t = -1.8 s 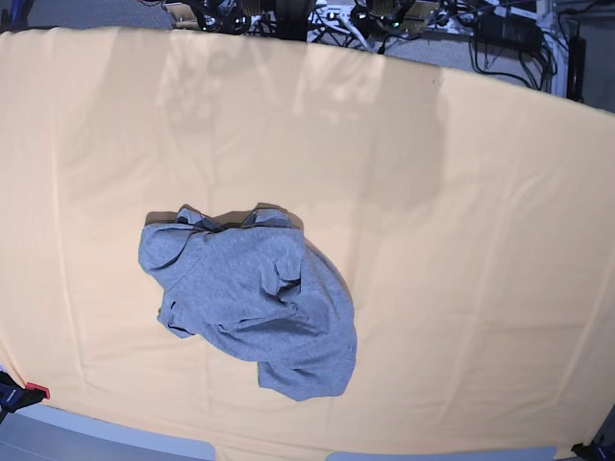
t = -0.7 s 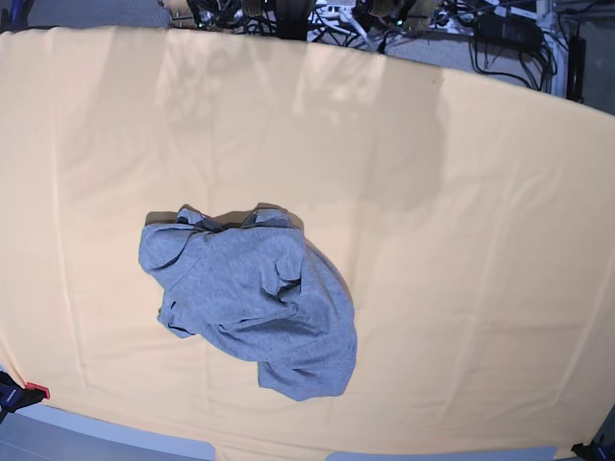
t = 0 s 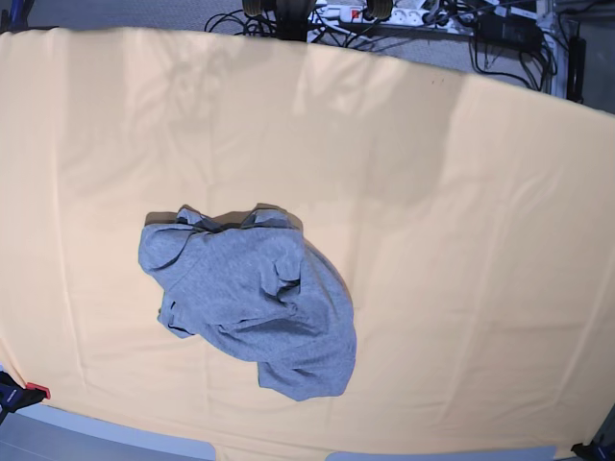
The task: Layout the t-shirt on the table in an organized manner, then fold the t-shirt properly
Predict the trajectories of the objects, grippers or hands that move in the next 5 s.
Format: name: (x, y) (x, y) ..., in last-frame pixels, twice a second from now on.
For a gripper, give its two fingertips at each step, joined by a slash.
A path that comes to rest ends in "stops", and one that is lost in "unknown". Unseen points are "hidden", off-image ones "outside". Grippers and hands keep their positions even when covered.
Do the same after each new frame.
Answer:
blue-grey t-shirt: (259, 293) (259, 293) (259, 293) (259, 293) (259, 293) (259, 293) (259, 293) (257, 290) (254, 273) (225, 248) (205, 239)
robot's left gripper: outside outside (441, 21)/(440, 21) (447, 127)/(447, 127) (422, 168)/(421, 168) (420, 179)/(419, 179) (425, 192)/(424, 192) (424, 192)/(424, 192) (418, 172)/(418, 172) (412, 167)/(412, 167) (412, 168)/(412, 168)
robot's right gripper: outside outside outside (113, 96)/(112, 97) (166, 178)/(164, 178) (192, 204)/(169, 218) (206, 224)/(185, 234) (191, 220)/(187, 222) (195, 189)/(191, 193) (124, 171)/(119, 172) (117, 133)/(113, 134)

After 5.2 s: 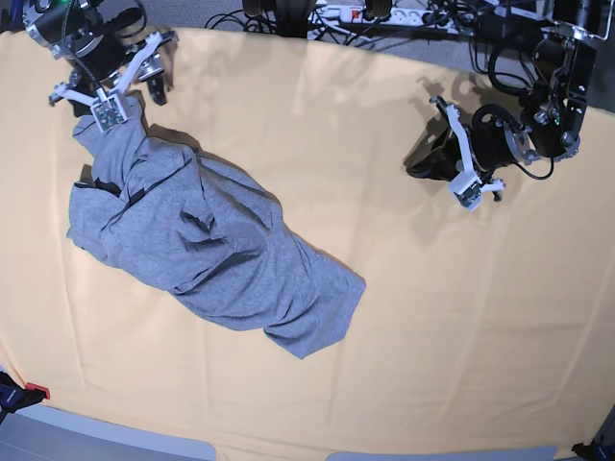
blue-grey t-shirt: (204, 237) (204, 237) (204, 237) (204, 237) (207, 237) (223, 237) (236, 230) (246, 211) stops
robot's left gripper: (412, 168)/(412, 168) (412, 168)/(412, 168) (412, 168)/(412, 168) (414, 168)/(414, 167) (414, 168)/(414, 167) (415, 168)/(414, 168) (428, 166)/(428, 166) (430, 164)/(430, 164) (409, 170)/(392, 137) (349, 133)/(336, 93) (327, 122)/(325, 118)
robot's right gripper: (169, 105)/(133, 122) (164, 126)/(127, 141) (179, 129)/(178, 130) (186, 124)/(153, 145) (159, 122)/(152, 125) (255, 116)/(252, 120) (337, 96)/(335, 101) (332, 123)/(306, 172) (202, 183)/(163, 215) (179, 206)/(145, 227) (159, 214)/(156, 216)

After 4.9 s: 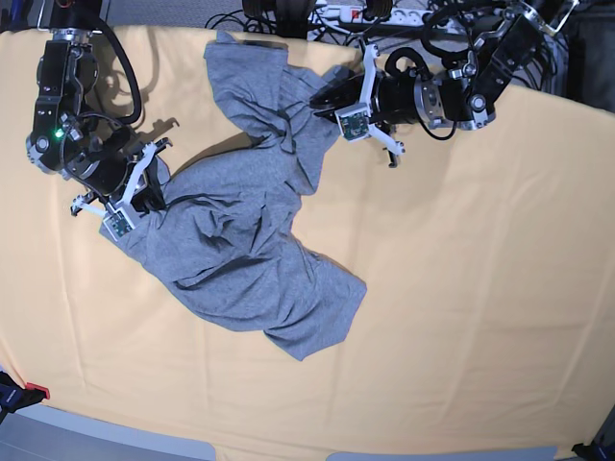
blue-grey t-shirt: (243, 214) (270, 220) (272, 229) (275, 221) (275, 221) (275, 221) (276, 215) (278, 209) (279, 211) (278, 209) (287, 184)
robot's left gripper: (322, 112)/(320, 107) (424, 221)/(422, 216) (480, 288)/(477, 284) (500, 308)/(477, 276) (440, 221)/(428, 190) (386, 191)/(373, 171) (414, 180)/(413, 178) (423, 150)/(422, 148) (451, 196)/(451, 194) (450, 193)/(449, 191) (453, 169)/(452, 166)
robot's right gripper: (167, 211)/(164, 213) (121, 203)/(118, 205) (131, 140)/(128, 143) (119, 143)/(115, 146) (126, 147)/(101, 165) (125, 148)/(99, 167) (122, 140)/(96, 159) (148, 92)/(125, 115) (146, 100)/(123, 118) (120, 86)/(117, 89) (124, 44)/(121, 47)

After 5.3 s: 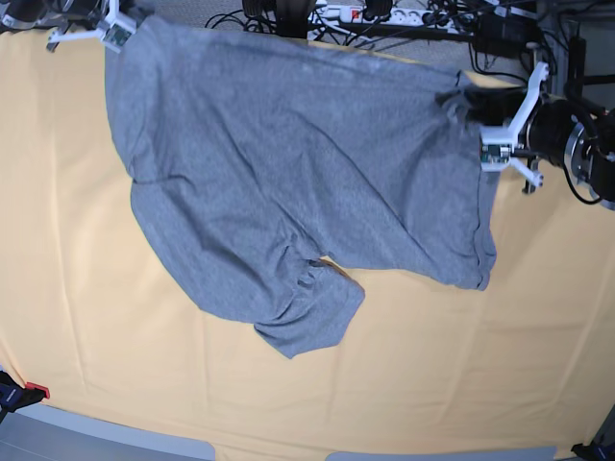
blue-grey t-shirt: (293, 168) (303, 145) (303, 154) (303, 154) (303, 154) (304, 154) (323, 171) (347, 176) (366, 175) (365, 175) (360, 184)
robot's left gripper: (471, 99)/(471, 96) (484, 30)/(485, 23) (504, 132)/(499, 82) (567, 258)/(545, 251) (481, 253)/(466, 257) (451, 259)/(449, 259) (537, 288)/(536, 288) outside/(613, 276) (612, 283)/(610, 284) (608, 286)/(607, 286) (582, 310)/(581, 311)
robot's right gripper: outside/(130, 1) outside (85, 33)/(52, 61) (87, 95)/(50, 121) (90, 101)/(53, 127) (86, 188)/(49, 207) (151, 238)/(125, 255) (191, 245)/(164, 263) (223, 261)/(195, 267) (269, 258)/(249, 261) (214, 303)/(212, 304)

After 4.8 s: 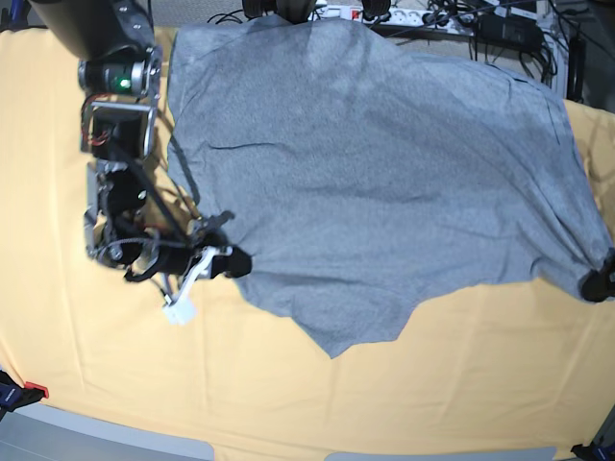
blue-grey t-shirt: (364, 176) (353, 197) (311, 214) (306, 231) (301, 234) (299, 228) (296, 221) (294, 216) stops
robot's left gripper: (587, 295)/(586, 295) (549, 353)/(548, 354) (475, 379)/(473, 379) (478, 437)/(476, 436) (477, 419)/(474, 418) (543, 376)/(513, 370) (517, 355)/(489, 349) (497, 338)/(472, 328) (511, 339)/(493, 335) (568, 297)/(553, 296) (606, 284)/(592, 286)
robot's right gripper: (249, 275)/(247, 275) (153, 322)/(150, 323) (101, 333)/(98, 334) (105, 336)/(102, 336) (104, 336)/(101, 337) (108, 344)/(83, 348) (190, 352)/(162, 357) (174, 324)/(155, 329) (155, 240)/(137, 256) (106, 166)/(85, 179) (140, 96)/(121, 100)

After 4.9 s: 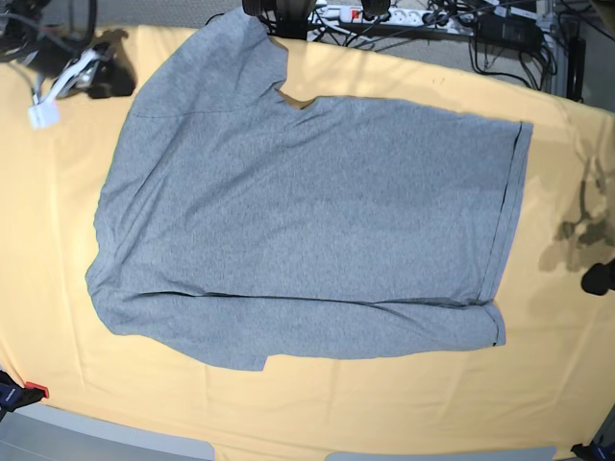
blue-grey t-shirt: (294, 216) (294, 216) (293, 215) (290, 211) (287, 207) (285, 205) (285, 205) (285, 205) (285, 204) (282, 202) (282, 195)
robot's left gripper: (599, 284)/(584, 286) (597, 261)/(582, 263) (597, 260)/(583, 262) (595, 254)/(580, 256) (596, 198)/(584, 204) (521, 144)/(505, 136) (538, 129)/(521, 125) (500, 129)/(484, 124) (487, 126)/(486, 126) (476, 127)/(475, 126) (506, 120)/(505, 119)
robot's right gripper: (130, 97)/(111, 102) (152, 116)/(134, 117) (144, 130)/(141, 130) (118, 104)/(116, 104) (104, 112)/(101, 113) (103, 113)/(101, 114) (103, 113)/(100, 113) (103, 113)/(101, 113) (97, 115)/(95, 116) (95, 119)/(93, 120) (97, 87)/(95, 89)

